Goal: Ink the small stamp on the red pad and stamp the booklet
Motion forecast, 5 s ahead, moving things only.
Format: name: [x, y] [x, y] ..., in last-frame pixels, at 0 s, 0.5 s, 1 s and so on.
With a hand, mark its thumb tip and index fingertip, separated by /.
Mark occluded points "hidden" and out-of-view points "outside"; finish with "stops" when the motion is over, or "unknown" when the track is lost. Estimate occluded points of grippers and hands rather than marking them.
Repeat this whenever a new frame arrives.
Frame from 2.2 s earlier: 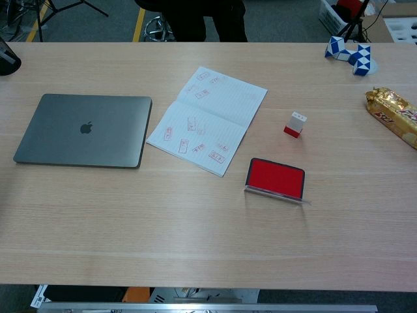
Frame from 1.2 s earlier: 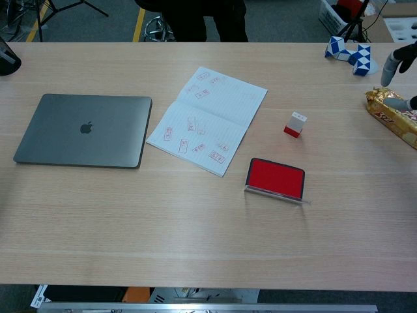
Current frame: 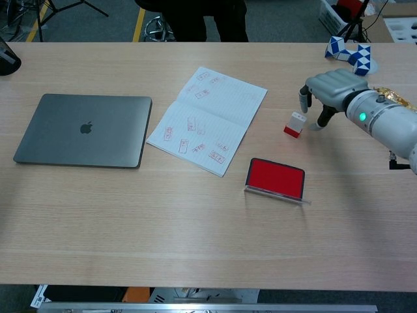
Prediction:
small white and red stamp: [295, 125] [293, 127] [291, 128] [291, 127] [290, 127] [285, 131] [282, 149] [286, 165] [285, 171] [287, 173] [286, 158]
five-fingered robot hand: [311, 127]/[305, 111] [300, 132]/[293, 116] [298, 130]/[292, 117] [295, 129]/[289, 117] [296, 128]/[290, 117] [291, 133]/[286, 122] [288, 150]/[283, 140] [291, 166]/[286, 156] [290, 171]/[284, 163] [291, 174]/[286, 166] [291, 159]/[286, 150]

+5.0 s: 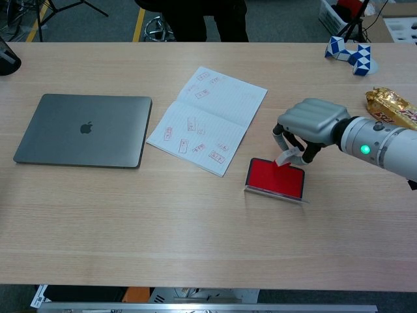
small white and red stamp: [286, 158] [276, 119] [259, 105] [249, 106] [247, 107] [246, 108] [246, 107] [248, 102] [255, 88] [250, 96] [249, 98]
five-fingered robot hand: [291, 159]/[286, 150] [281, 119]/[278, 108] [263, 105]/[260, 94] [253, 106]/[249, 95] [250, 107]/[246, 97] [249, 108]/[244, 98] [250, 108]/[245, 97] [252, 102]/[248, 91] [258, 89]/[255, 76] [254, 97]/[250, 85] [251, 99]/[247, 87]

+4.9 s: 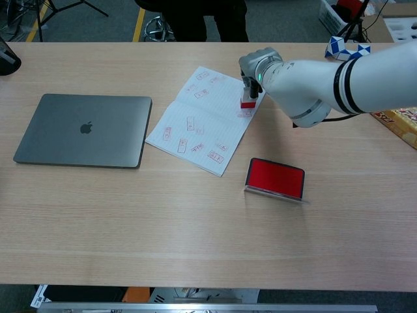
small white and red stamp: [249, 98] [248, 98] [248, 98] [246, 99] [250, 88] [278, 87] [302, 120] [299, 129] stops
five-fingered robot hand: [251, 98]/[248, 87] [251, 100]/[247, 88] [250, 102]/[246, 89] [248, 102]/[244, 90] [253, 89]/[249, 77] [283, 89]/[278, 75] [307, 122]/[302, 110] [305, 131]/[298, 119] [304, 132]/[297, 120] [306, 130]/[298, 119] [322, 107]/[311, 91]

